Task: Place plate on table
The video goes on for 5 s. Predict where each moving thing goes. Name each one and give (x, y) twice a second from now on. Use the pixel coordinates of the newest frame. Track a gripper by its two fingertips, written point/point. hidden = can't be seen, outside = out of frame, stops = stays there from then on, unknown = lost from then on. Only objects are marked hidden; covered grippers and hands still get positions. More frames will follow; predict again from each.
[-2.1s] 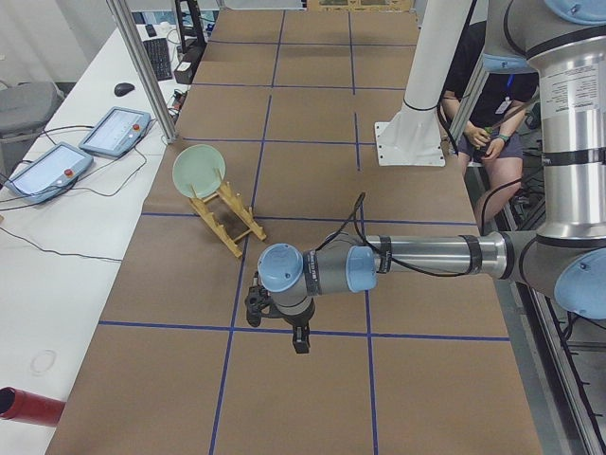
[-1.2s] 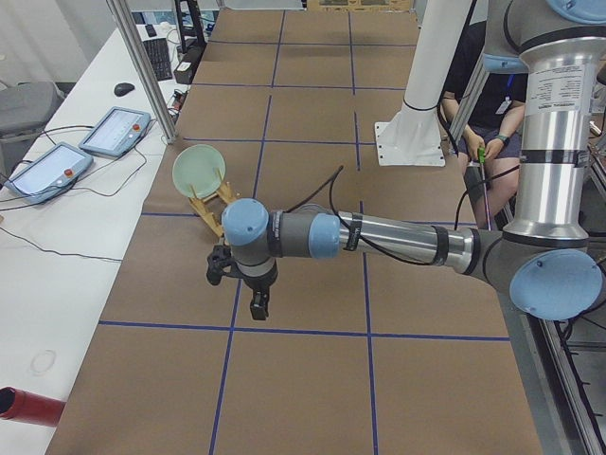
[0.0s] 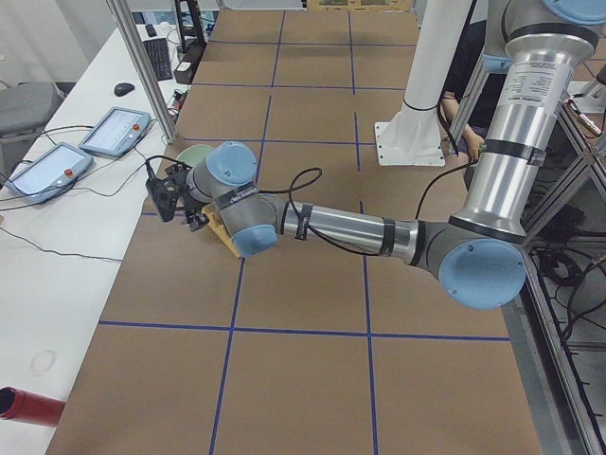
pale green plate: (199, 171) (199, 171) (199, 171) (199, 171) (199, 171) (199, 171) (196, 168) (191, 162) (186, 157) (194, 144) (238, 139)
robot's left gripper: (183, 220)/(170, 187) (182, 182)/(169, 153) (198, 167)/(190, 139) (203, 160)/(196, 133) (197, 161)/(190, 137) (192, 159)/(186, 141) (189, 155)/(186, 144) (190, 143)/(190, 142) (183, 130)/(183, 129) (181, 112)/(181, 111) (234, 111)/(234, 111)

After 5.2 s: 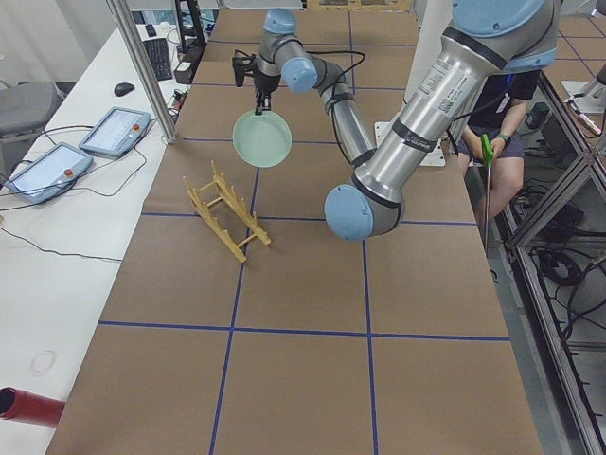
pale green plate: (262, 138) (300, 154) (309, 159) (315, 162) (319, 165) stops
robot's left gripper: (258, 115)/(258, 114) (300, 136)/(300, 136) (317, 150)/(317, 150) (320, 145)/(320, 145) (305, 142)/(307, 137) (285, 138)/(290, 127) (245, 150)/(255, 136) (201, 206)/(222, 190) (211, 311)/(235, 285) (247, 344)/(264, 312) (262, 348)/(271, 312)

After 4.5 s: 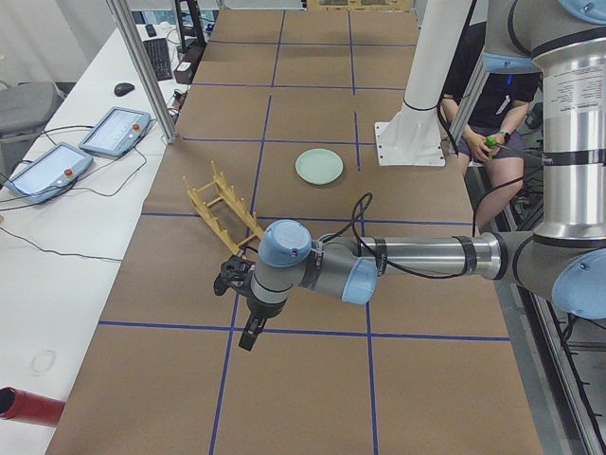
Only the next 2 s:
robot's left gripper: (248, 344)/(264, 311) (263, 348)/(271, 312) (281, 344)/(285, 309) (287, 338)/(291, 304) (287, 338)/(291, 304)

